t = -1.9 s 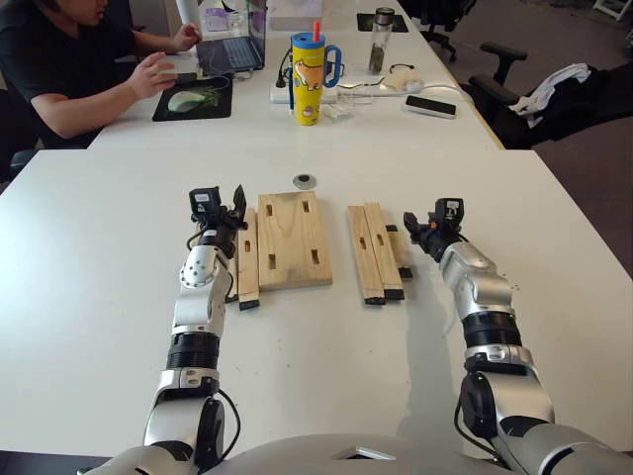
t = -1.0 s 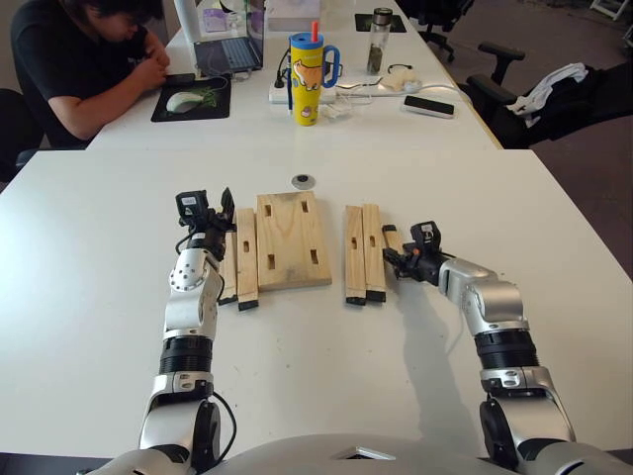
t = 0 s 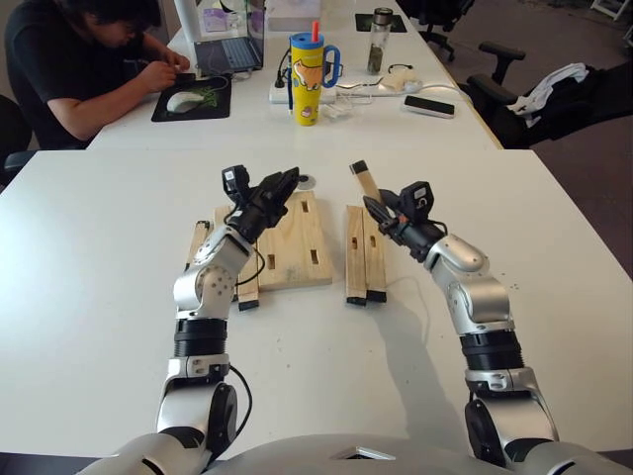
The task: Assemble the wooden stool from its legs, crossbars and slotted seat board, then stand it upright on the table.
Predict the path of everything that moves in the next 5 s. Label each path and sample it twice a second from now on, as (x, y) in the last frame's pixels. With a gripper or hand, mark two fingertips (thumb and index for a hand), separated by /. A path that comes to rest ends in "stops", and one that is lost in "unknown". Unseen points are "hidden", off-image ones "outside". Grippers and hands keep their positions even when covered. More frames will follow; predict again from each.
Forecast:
short wooden crossbar with black ends: (373, 193) (350, 192) (336, 200) (320, 207) (253, 210) (226, 223) (222, 229) (225, 229) (229, 228) stops
left gripper: (287, 172)/(299, 167) (308, 169)/(320, 167) (317, 171)/(326, 170) (301, 174)/(307, 175) (224, 181)/(231, 182) (194, 199)/(201, 199) (191, 202)/(198, 203) (196, 198)/(206, 199) (202, 194)/(217, 194) (209, 190)/(228, 189) (213, 134)/(227, 133)
right gripper: (363, 197)/(380, 189) (341, 198)/(357, 188) (328, 207)/(343, 196) (330, 212)/(345, 201) (357, 213)/(371, 204) (359, 215)/(373, 206) (356, 215)/(370, 207) (352, 218)/(367, 210) (349, 221)/(364, 213) (345, 225)/(360, 217) (343, 225)/(358, 217)

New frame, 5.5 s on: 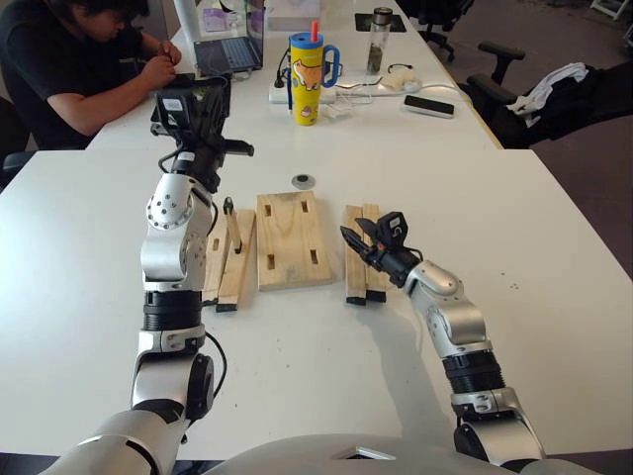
short wooden crossbar with black ends: (233, 227) (233, 227) (233, 227) (234, 228) (233, 228) (233, 228) (233, 228) (238, 172) (286, 167) (316, 174) (316, 191)
long wooden leg with black tip: (236, 258) (236, 258) (236, 258) (236, 258) (236, 258) (237, 258) (238, 258) (248, 207) (312, 208) (355, 217) (361, 229)
left gripper: (217, 77)/(226, 77) (214, 113)/(222, 112) (206, 68)/(214, 65) (228, 151)/(236, 150) (202, 135)/(214, 134) (210, 194)/(237, 196) (223, 204)/(236, 207) (224, 141)/(234, 147) (263, 127)/(275, 135) (285, 118)/(298, 127) (277, 111)/(288, 114)
right gripper: (340, 226)/(355, 218) (337, 226)/(353, 218) (335, 226)/(351, 219) (334, 226)/(349, 219) (335, 228)/(350, 220) (336, 231)/(351, 223) (335, 231)/(349, 223) (348, 203)/(364, 201) (374, 194)/(386, 181) (393, 188)/(398, 172) (398, 182)/(393, 177)

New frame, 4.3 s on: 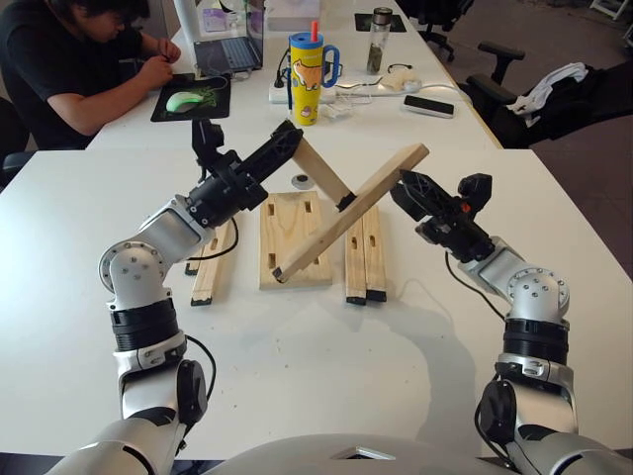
short wooden crossbar with black ends: (316, 167) (316, 184) (316, 201) (341, 172) (328, 172) (302, 194) (289, 213) (287, 230) (296, 233) (294, 224) (293, 223)
long wooden leg with black tip: (352, 212) (358, 224) (365, 237) (384, 205) (372, 195) (348, 203) (337, 211) (336, 221) (345, 226) (342, 217) (340, 216)
left gripper: (288, 121)/(302, 132) (280, 114)/(292, 119) (272, 106)/(283, 106) (246, 160)/(265, 173) (283, 232)/(297, 259) (303, 261)/(307, 298) (301, 265)/(301, 301) (303, 269)/(305, 305) (310, 270)/(319, 303) (308, 263)/(322, 293) (308, 261)/(322, 290)
right gripper: (391, 190)/(400, 170) (396, 184)/(395, 175) (401, 178)/(391, 179) (421, 151)/(413, 155) (396, 149)/(393, 145) (354, 167)/(356, 153) (337, 190)/(336, 169) (330, 216)/(329, 192) (338, 246)/(341, 223) (377, 216)/(385, 199) (414, 0)/(435, 0)
hand on the left: (168, 61)/(172, 64) (167, 60)/(171, 62) (165, 58)/(170, 59) (165, 57)/(170, 59) (166, 57)/(171, 59) (166, 58)/(171, 59) (166, 59)/(171, 59) (172, 62)/(177, 62) (180, 72)/(185, 74) (171, 74)/(176, 77) (168, 73)/(173, 76)
hand on the right: (171, 53)/(179, 54) (170, 52)/(178, 53) (169, 51)/(177, 51) (169, 50)/(177, 50) (170, 51)/(178, 51) (171, 52)/(179, 52) (173, 55)/(181, 55) (179, 59)/(188, 59) (184, 67)/(192, 68) (175, 69)/(183, 69) (174, 69)/(182, 69)

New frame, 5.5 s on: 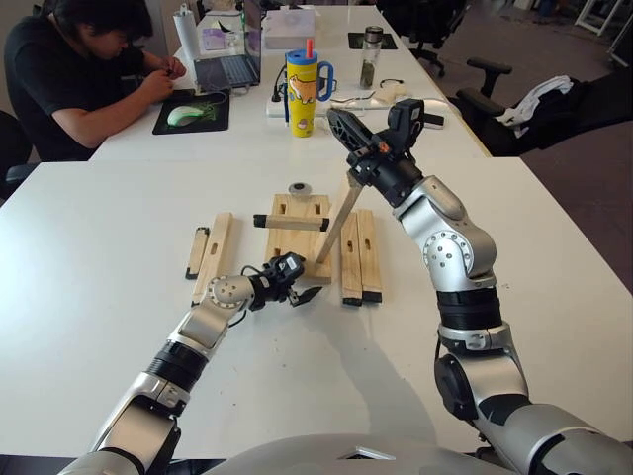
slotted wooden seat board: (299, 238) (281, 227) (280, 227) (280, 227) (280, 227) (281, 227) (281, 227) (288, 232) (292, 236) stops
short wooden crossbar with black ends: (291, 223) (265, 212) (263, 210) (265, 210) (266, 210) (266, 210) (267, 210) (281, 217) (291, 222) stops
long wooden leg with black tip: (339, 214) (312, 207) (312, 205) (314, 205) (314, 205) (314, 205) (315, 205) (330, 206) (340, 207) stops
long wooden leg with black tip: (350, 257) (351, 255) (354, 254) (354, 254) (348, 253) (343, 251) (341, 249) (349, 240) (361, 223) (359, 227) (345, 245)
long wooden leg with black tip: (369, 255) (370, 253) (373, 252) (374, 252) (378, 252) stops
left gripper: (306, 259)/(322, 286) (264, 250)/(295, 264) (200, 236)/(246, 240) (161, 237)/(206, 238) (172, 235)/(219, 236) (183, 234)/(232, 235) (204, 235)/(252, 240) (238, 241)/(281, 255) (249, 245)/(289, 259) (244, 245)/(285, 258) (237, 245)/(281, 257)
right gripper: (327, 110)/(338, 109) (405, 144)/(415, 148) (382, 211)/(392, 213) (380, 218)/(391, 219) (363, 241)/(378, 238) (346, 264)/(366, 258) (340, 276)/(360, 268) (344, 254)/(366, 247) (354, 228)/(374, 227) (352, 234)/(372, 233) (338, 257)/(361, 252)
hand on the left: (167, 74)/(172, 76) (162, 63)/(167, 60) (165, 56)/(170, 53) (169, 57)/(174, 55) (170, 58)/(175, 58) (171, 60)/(176, 61) (171, 61)/(176, 64) (171, 62)/(176, 65) (168, 62)/(173, 66) (166, 60)/(171, 64) (166, 57)/(172, 61)
hand on the right: (175, 70)/(184, 70) (171, 61)/(180, 61) (171, 53)/(178, 53) (172, 53)/(179, 54) (173, 53)/(180, 54) (174, 54)/(181, 55) (175, 55)/(182, 56) (176, 58)/(185, 59) stops

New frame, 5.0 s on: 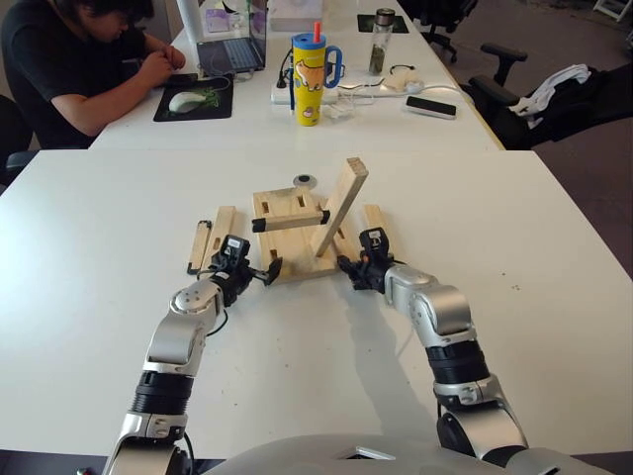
short wooden crossbar with black ends: (291, 222) (291, 222) (291, 222) (291, 222) (291, 222) (291, 222) (291, 222) (291, 222) (313, 210) stops
long wooden leg with black tip: (339, 207) (339, 207) (339, 207) (339, 207) (339, 207) (339, 207) (339, 207) (339, 207) (354, 188) stops
long wooden leg with black tip: (345, 245) (336, 202) (327, 158) (318, 114) (308, 150) (297, 187) (287, 224) (202, 218) (202, 206) (218, 208) (235, 210)
left gripper: (237, 245)/(281, 257) (245, 189)/(279, 197) (252, 132)/(278, 136) (259, 75)/(276, 75) (262, 114)/(277, 118) (266, 153)/(278, 161) (269, 192)/(279, 204) (189, 196)/(195, 204) (190, 184)/(197, 194) (209, 187)/(218, 199) (227, 189)/(239, 205)
right gripper: (338, 257)/(361, 252) (341, 233)/(362, 224) (343, 209)/(364, 196) (345, 185)/(365, 167) (350, 210)/(362, 192) (355, 235)/(359, 217) (360, 259)/(356, 242) (288, 264)/(308, 256) (316, 240)/(340, 237) (313, 245)/(333, 241) (310, 250)/(327, 245)
hand on the left: (166, 57)/(172, 61) (170, 57)/(176, 59) (175, 57)/(181, 56) (179, 56)/(185, 53) (175, 60)/(181, 59) (170, 63)/(176, 65) (166, 66)/(172, 71) (174, 62)/(179, 65) stops

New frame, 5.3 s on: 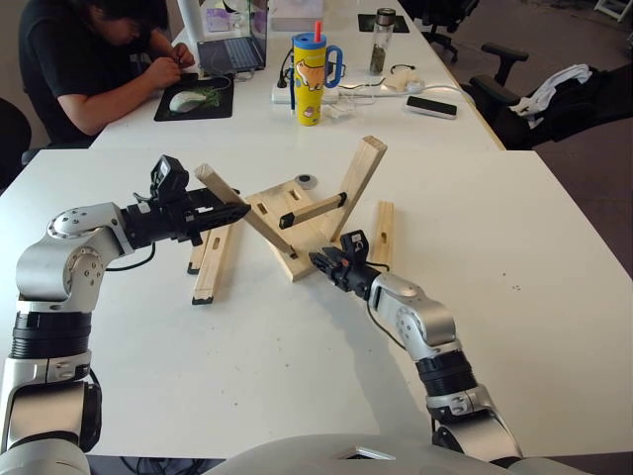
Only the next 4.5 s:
long wooden leg with black tip: (245, 211) (242, 203) (249, 215) (249, 213) (247, 203) (253, 209) (250, 211) (258, 212) (262, 216) (274, 218)
left gripper: (238, 191)/(251, 208) (236, 183)/(248, 199) (242, 196)/(254, 211) (242, 195)/(255, 212) (243, 185)/(256, 203) (248, 191)/(262, 208) (245, 193)/(257, 210) (254, 195)/(266, 213) (258, 201)/(272, 219) (271, 205)/(285, 223)
hand on the left: (174, 62)/(180, 66) (173, 69)/(179, 73) (175, 68)/(181, 72) (176, 69)/(182, 73) (175, 70)/(181, 74) (175, 70)/(181, 74) (175, 70)/(180, 74) (173, 70)/(178, 76) (176, 71)/(182, 75) (186, 72)/(192, 76)

